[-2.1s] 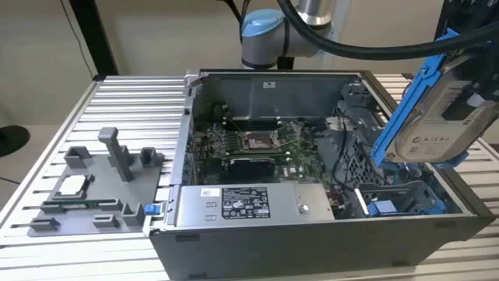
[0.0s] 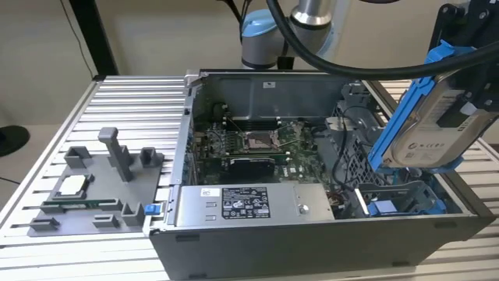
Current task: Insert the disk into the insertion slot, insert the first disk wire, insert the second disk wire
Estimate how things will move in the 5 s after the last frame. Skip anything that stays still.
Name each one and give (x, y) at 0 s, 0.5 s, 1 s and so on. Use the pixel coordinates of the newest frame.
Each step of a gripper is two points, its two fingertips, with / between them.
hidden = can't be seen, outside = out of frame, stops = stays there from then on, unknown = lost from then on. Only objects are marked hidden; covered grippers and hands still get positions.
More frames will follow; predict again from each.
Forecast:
hard disk in blue caddy: (437, 113) (436, 114) (436, 115) (435, 117) (434, 119) (433, 120) (432, 121) (430, 123) (429, 125) (428, 127) (426, 130)
gripper: (438, 118)/(438, 118) (437, 119)/(437, 119) (437, 120)/(437, 120) (435, 122)/(435, 122) (434, 124)/(434, 124) (433, 125)/(433, 125) (432, 126)/(432, 126) (432, 127)/(432, 127) (431, 128)/(431, 128) (429, 131)/(429, 131) (427, 134)/(427, 134)

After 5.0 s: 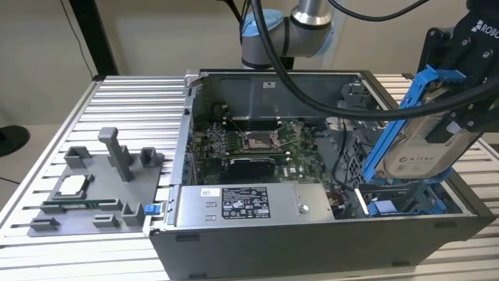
hard disk in blue caddy: (426, 130) (424, 133) (423, 139) (423, 141) (423, 143) (423, 143) (422, 144) (422, 146) (421, 148) (420, 151) (420, 154)
gripper: (427, 134)/(427, 134) (425, 137)/(425, 137) (423, 141)/(423, 141) (424, 144)/(424, 144) (425, 145)/(425, 145) (425, 145)/(425, 145) (425, 145)/(425, 145) (424, 147)/(424, 147) (424, 150)/(424, 150) (424, 152)/(424, 152) (423, 154)/(423, 154)

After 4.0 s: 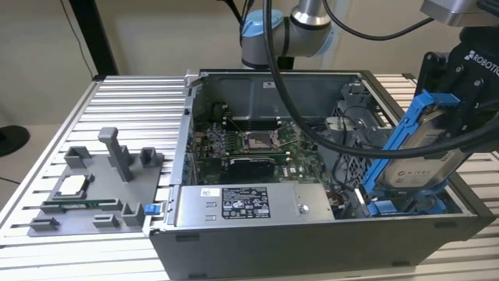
hard disk in blue caddy: (421, 148) (420, 151) (420, 154) (419, 157) (418, 159) (417, 160) (415, 162) (413, 165) (411, 169) (409, 171) (407, 172)
gripper: (424, 150)/(424, 150) (424, 152)/(424, 152) (423, 154)/(423, 154) (422, 155)/(422, 155) (421, 157)/(421, 157) (420, 159)/(420, 159) (419, 159)/(419, 159) (417, 161)/(417, 161) (414, 163)/(414, 163) (411, 167)/(411, 167) (410, 169)/(410, 169)

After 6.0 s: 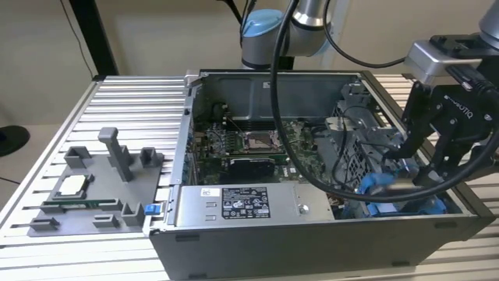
gripper: (400, 140)/(434, 189) (400, 140)/(434, 189) (402, 138)/(436, 187) (405, 133)/(440, 182) (400, 129)/(433, 175) (397, 129)/(429, 175) (395, 130)/(427, 176) (395, 130)/(427, 176) (394, 131)/(425, 177) (392, 133)/(423, 179) (391, 134)/(422, 180)

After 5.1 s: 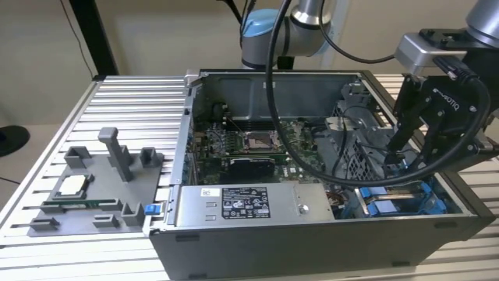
gripper: (391, 134)/(422, 180) (391, 133)/(421, 180) (393, 132)/(421, 179) (393, 132)/(421, 179) (393, 132)/(420, 179) (391, 132)/(418, 179) (391, 132)/(419, 179) (394, 131)/(421, 178) (393, 129)/(419, 177) (392, 129)/(417, 176) (397, 156)/(397, 156)

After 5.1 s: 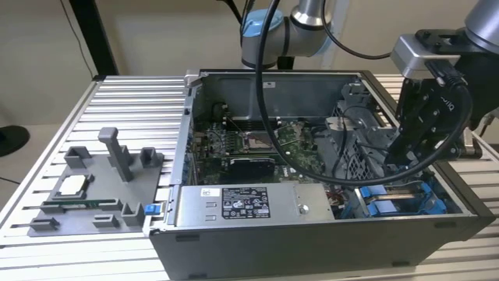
gripper: (397, 156)/(397, 156) (397, 156)/(397, 156) (396, 156)/(396, 156) (396, 156)/(396, 156) (396, 156)/(396, 156) (396, 157)/(396, 157) (398, 161)/(398, 161) (400, 166)/(400, 166) (403, 169)/(403, 169) (407, 171)/(407, 171) (411, 172)/(411, 172)

